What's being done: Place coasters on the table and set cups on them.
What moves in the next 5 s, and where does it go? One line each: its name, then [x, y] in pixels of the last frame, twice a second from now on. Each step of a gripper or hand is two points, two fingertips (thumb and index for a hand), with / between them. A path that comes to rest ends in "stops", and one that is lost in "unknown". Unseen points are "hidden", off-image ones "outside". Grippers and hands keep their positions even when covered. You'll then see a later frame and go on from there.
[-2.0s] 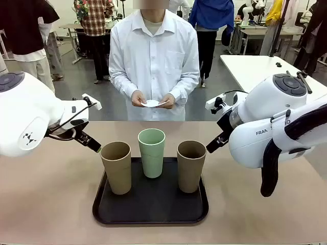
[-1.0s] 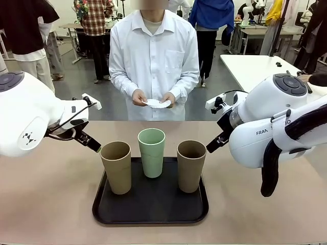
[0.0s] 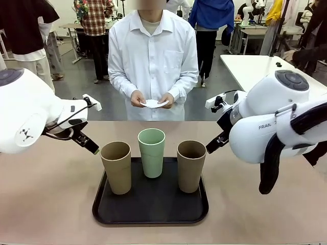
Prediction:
white scalloped coaster: [151, 103] [150, 103] [152, 103] [155, 103] [155, 103] [153, 104] [139, 110] [105, 125] [72, 140] [60, 143] [60, 143]
hand on the left: [145, 103]/[143, 106] [145, 103]/[142, 106] [147, 103]/[144, 107] [149, 103]/[147, 107] [148, 104]/[146, 107] [147, 104]/[145, 108] [134, 109]/[130, 112] [101, 123]/[96, 123] [68, 136]/[61, 134] [67, 136]/[60, 135] [117, 115]/[113, 119]
robot's left gripper: [96, 152]/[80, 140] [69, 154]/[55, 140] [63, 156]/[49, 142] [65, 144]/[55, 140] [12, 136]/[24, 152] outside outside stops
robot's right gripper: [226, 139]/[209, 150] [255, 135]/[237, 148] [261, 137]/[242, 151] [261, 139]/[244, 138] [288, 148]/[286, 128] [298, 161]/[297, 140] [304, 163]/[303, 142] stops

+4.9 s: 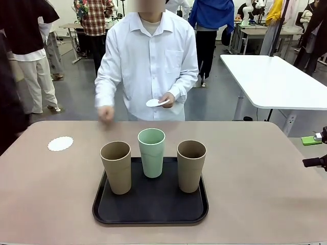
stack of white coasters: [158, 103] [147, 104] [146, 105] [146, 106] [151, 105] [155, 104] stops
hand on the left: [110, 118]/[106, 122] [142, 103]/[139, 108] [141, 104]/[138, 109] [141, 104]/[138, 110] [146, 104]/[143, 109] [151, 103]/[148, 108] stops
hand on the right: [159, 102]/[161, 106] [148, 102]/[151, 107] [148, 102]/[151, 107] [149, 103]/[153, 108] [155, 103]/[157, 107] [160, 103]/[162, 107] stops
robot's left gripper: outside outside outside/[2, 133] [31, 126]/[29, 122] [64, 148]/[63, 134] [72, 154]/[70, 139] [71, 154]/[75, 138] [76, 141]/[86, 123] [84, 154]/[94, 140] [86, 163]/[98, 149] [86, 161]/[97, 147]

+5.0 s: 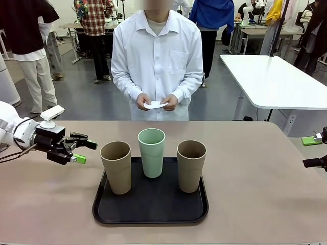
robot's left gripper: [86, 161]/[97, 147] [86, 164]/[98, 150] [93, 169]/[104, 154] [100, 176]/[111, 161] [103, 177]/[115, 161] [106, 180]/[120, 164] [110, 180]/[123, 164] [112, 180]/[126, 163] [114, 182]/[128, 166] [119, 184]/[131, 168] [120, 183]/[132, 169]

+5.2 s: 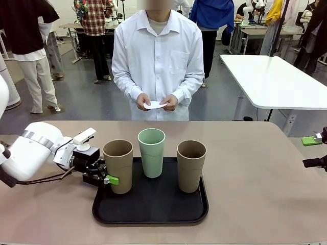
tan cup: [119, 166] [101, 135] [86, 101] [85, 99] [64, 89] [44, 78] [41, 78] [42, 81] [43, 91] [46, 107] [50, 114]
robot's left gripper: [119, 182]/[131, 168] [99, 152]/[111, 138] [90, 115]/[102, 103] [91, 116]/[103, 104] [69, 102]/[76, 94] [50, 84]/[52, 78] [50, 88]/[52, 82] [50, 89]/[52, 83] [51, 98]/[54, 92] [52, 118]/[58, 109] [54, 125]/[61, 116]

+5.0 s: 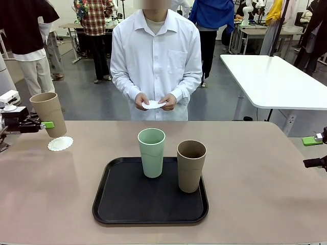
tan cup: [50, 114] [50, 119] [52, 123] [53, 125] [53, 127] stops
robot's left gripper: [54, 125]/[61, 116] [54, 129]/[61, 121] [56, 132]/[63, 123] [57, 135]/[64, 126] [57, 137]/[64, 129] [54, 138]/[63, 128] [54, 139]/[63, 129] [53, 142]/[63, 132] [51, 143]/[61, 133] [40, 145]/[50, 135] [22, 122]/[22, 113]

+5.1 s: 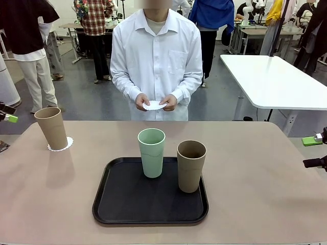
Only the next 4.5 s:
robot's left gripper: [17, 120]/[17, 112] [4, 122]/[0, 114] [4, 121]/outside [6, 121]/[1, 110] [6, 121]/[1, 110] [6, 121]/outside outside outside outside outside

